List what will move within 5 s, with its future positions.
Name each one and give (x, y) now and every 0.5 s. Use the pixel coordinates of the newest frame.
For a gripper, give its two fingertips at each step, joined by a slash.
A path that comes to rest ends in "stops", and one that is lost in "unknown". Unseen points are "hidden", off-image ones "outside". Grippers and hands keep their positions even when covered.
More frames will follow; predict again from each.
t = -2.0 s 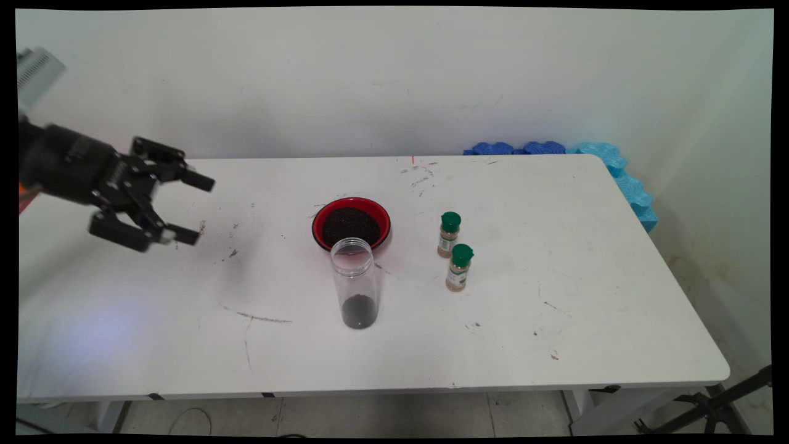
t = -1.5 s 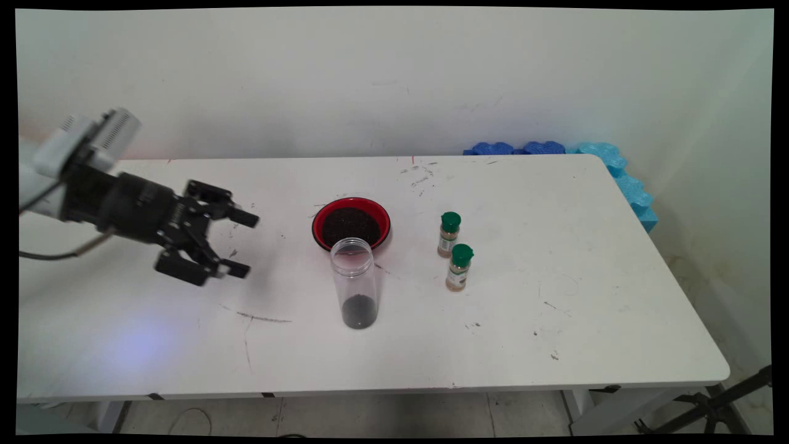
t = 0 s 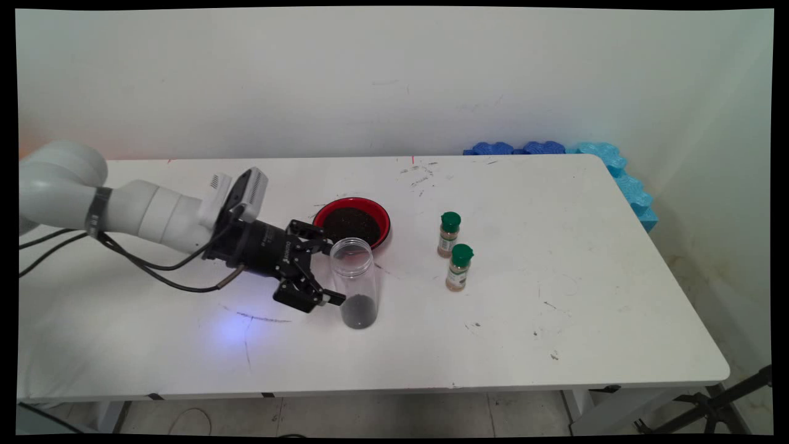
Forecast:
clear plastic jar: (355, 282) (355, 282) (354, 280) (343, 265) (331, 248) (323, 226) (327, 210) (331, 198) (333, 191) (338, 182) (346, 178)
black two-finger gripper: (344, 300)/(346, 252) (355, 301)/(358, 256) (358, 297)/(359, 262) (347, 281)/(349, 248) (334, 264)/(337, 230) (327, 239)/(330, 210) (332, 215)/(332, 196) (337, 195)/(334, 188) (341, 183)/(335, 185) (346, 168)/(335, 181) (352, 155)/(339, 181)

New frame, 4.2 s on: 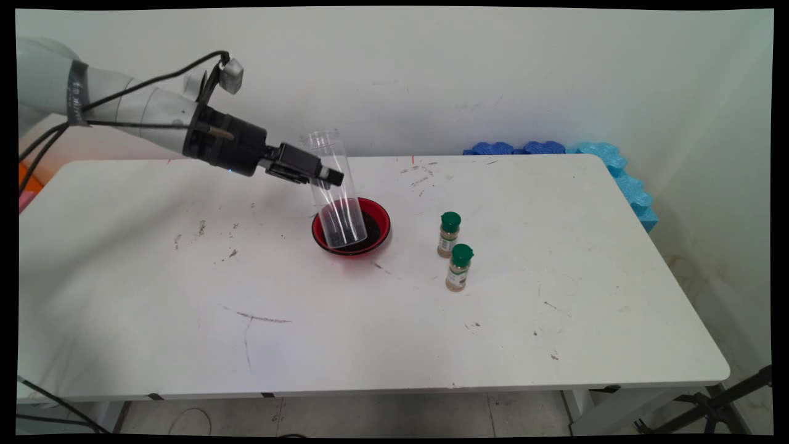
clear plastic jar: (334, 189) (341, 178) (350, 178) (357, 179) (362, 174) (368, 169) (374, 167) (381, 166) (387, 164) (394, 160) (399, 152)
black two-finger gripper: (343, 179)/(335, 184) (348, 161)/(336, 179) (355, 152)/(341, 181) (360, 148)/(347, 183) (363, 145)/(351, 184) (366, 143)/(356, 185) (371, 143)/(362, 186) (375, 145)/(369, 187) (380, 147)/(375, 189) (387, 145)/(384, 187) (392, 142)/(391, 182)

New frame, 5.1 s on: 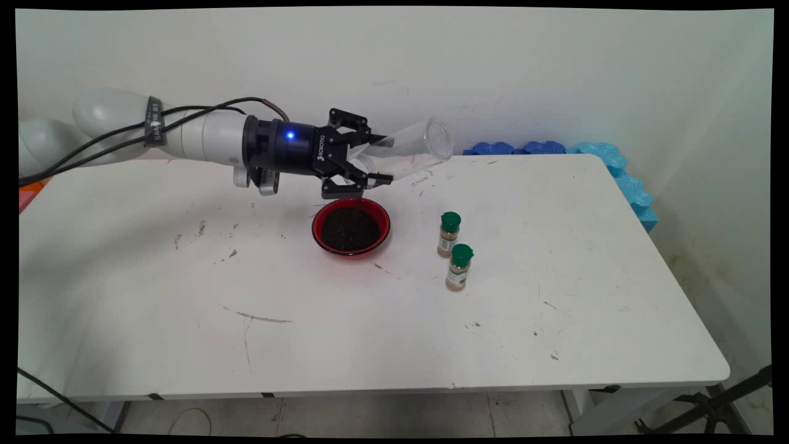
clear plastic jar: (401, 149) (402, 142) (403, 135) (401, 129) (395, 121) (392, 122) (386, 121) (375, 129) (364, 138) (353, 141) (343, 145)
black two-finger gripper: (393, 142)/(392, 180) (393, 136)/(394, 172) (393, 130)/(395, 165) (391, 125)/(393, 159) (387, 117)/(389, 152) (384, 113)/(386, 152) (379, 104)/(379, 147) (371, 106)/(368, 146) (364, 109)/(357, 146) (355, 120)/(348, 144) (347, 133)/(339, 144)

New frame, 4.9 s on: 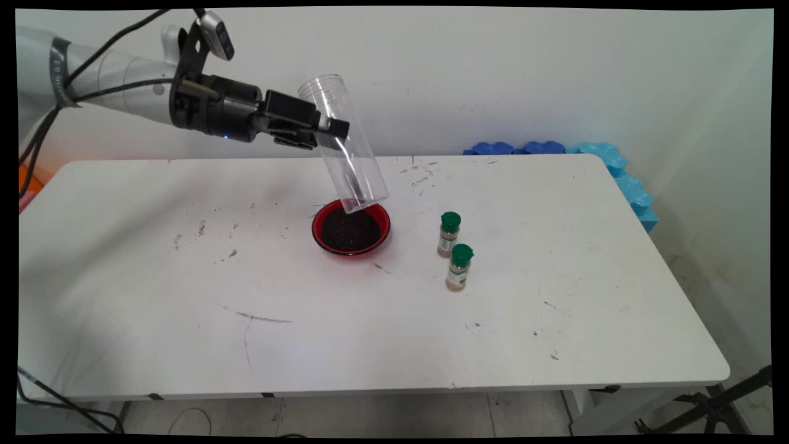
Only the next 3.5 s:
clear plastic jar: (344, 143) (336, 157) (332, 186) (337, 222) (346, 245) (356, 267) (359, 275) (361, 280)
black two-finger gripper: (348, 130)/(339, 143) (340, 154)/(339, 147) (335, 197)/(339, 170) (341, 238)/(341, 201) (350, 261)/(350, 224) (359, 283)/(358, 246) (364, 292)/(362, 257) (366, 296)/(365, 260)

